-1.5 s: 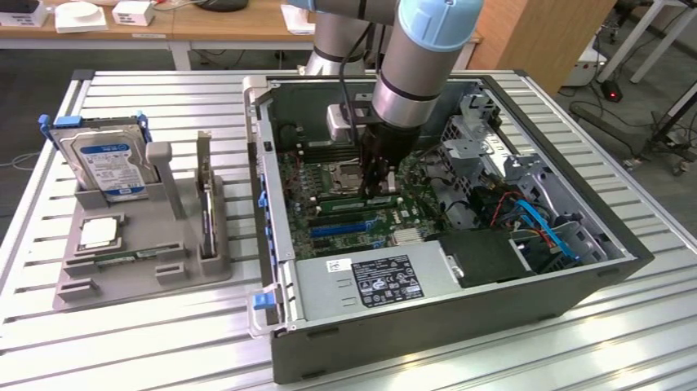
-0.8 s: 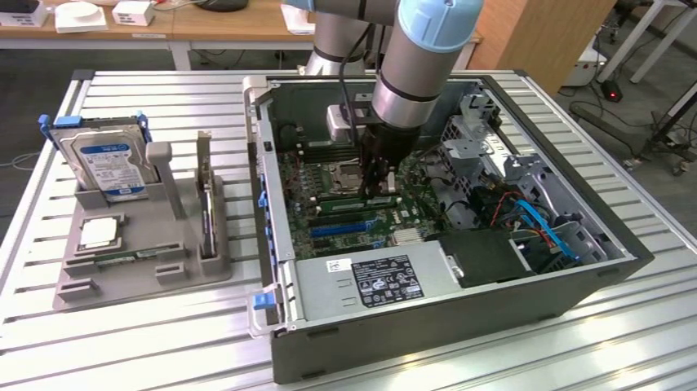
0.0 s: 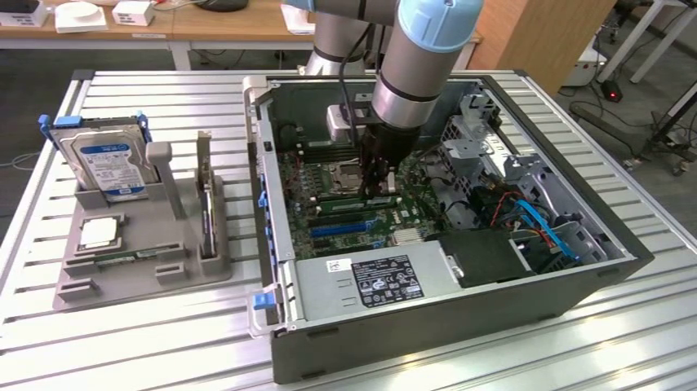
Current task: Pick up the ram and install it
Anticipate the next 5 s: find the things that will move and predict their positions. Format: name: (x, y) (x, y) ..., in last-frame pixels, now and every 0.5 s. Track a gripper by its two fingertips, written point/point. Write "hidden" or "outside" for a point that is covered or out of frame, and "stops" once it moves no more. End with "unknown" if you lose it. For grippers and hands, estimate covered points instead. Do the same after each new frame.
gripper: (365, 197)/(365, 197) (365, 198)/(365, 198) (365, 196)/(365, 196) (366, 193)/(366, 193) (367, 188)/(367, 188) stops

